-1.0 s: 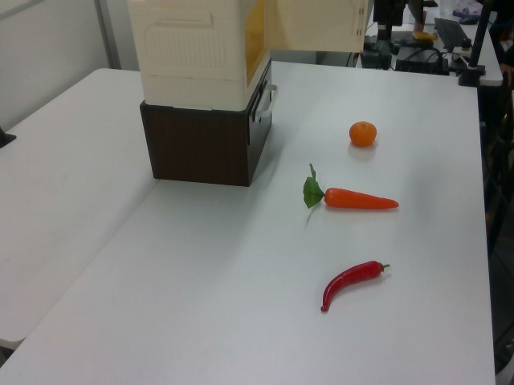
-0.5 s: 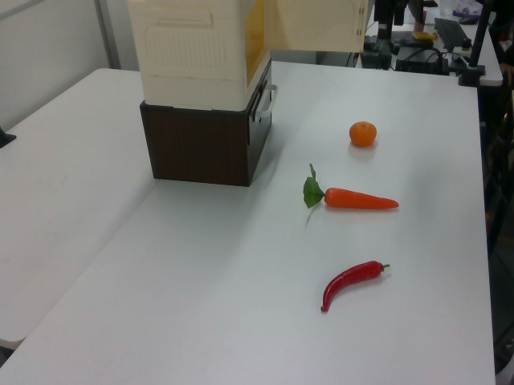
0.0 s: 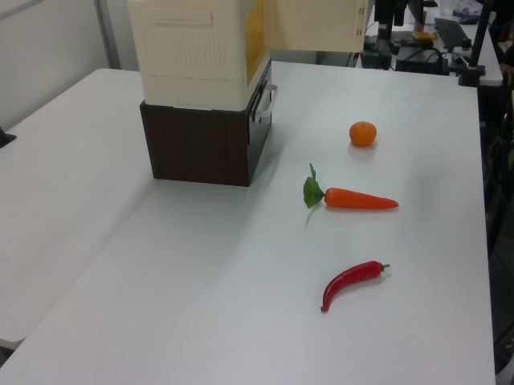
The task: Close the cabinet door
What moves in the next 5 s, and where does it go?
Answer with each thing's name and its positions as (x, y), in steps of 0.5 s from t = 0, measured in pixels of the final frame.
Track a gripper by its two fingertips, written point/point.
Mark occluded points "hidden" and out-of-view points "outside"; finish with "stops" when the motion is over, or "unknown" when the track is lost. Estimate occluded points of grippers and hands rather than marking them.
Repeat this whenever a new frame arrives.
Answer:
cream cabinet door: (317, 19) (317, 19) (317, 19) (317, 19) (317, 19) (317, 19) (317, 19) (317, 19) (317, 19) (315, 22) (309, 27)
gripper: (398, 26)/(385, 39) (395, 34)/(388, 41) (392, 38)/(391, 39) (394, 36)/(394, 36) (395, 34)/(395, 34) (398, 32)/(398, 32) (409, 26)/(409, 26) (412, 20)/(412, 20) (381, 22)/(381, 22) (362, 26)/(363, 26) (339, 36)/(339, 37)

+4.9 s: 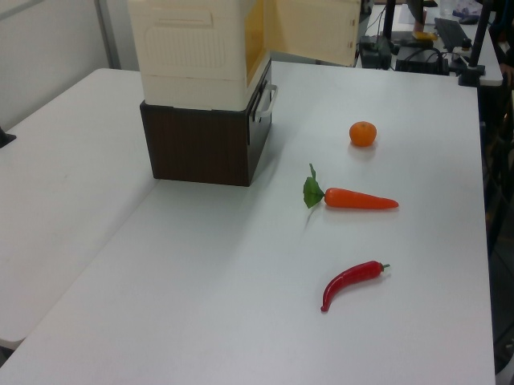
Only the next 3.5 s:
cream cabinet door: (312, 26) (295, 32) (270, 36) (258, 36) stops
gripper: (345, 34)/(345, 34) (320, 50)/(320, 50) (274, 58)/(274, 59) (256, 49)/(255, 49) (253, 47)/(252, 47) (295, 64)/(294, 65) (345, 60)/(336, 66) (370, 46)/(353, 57)

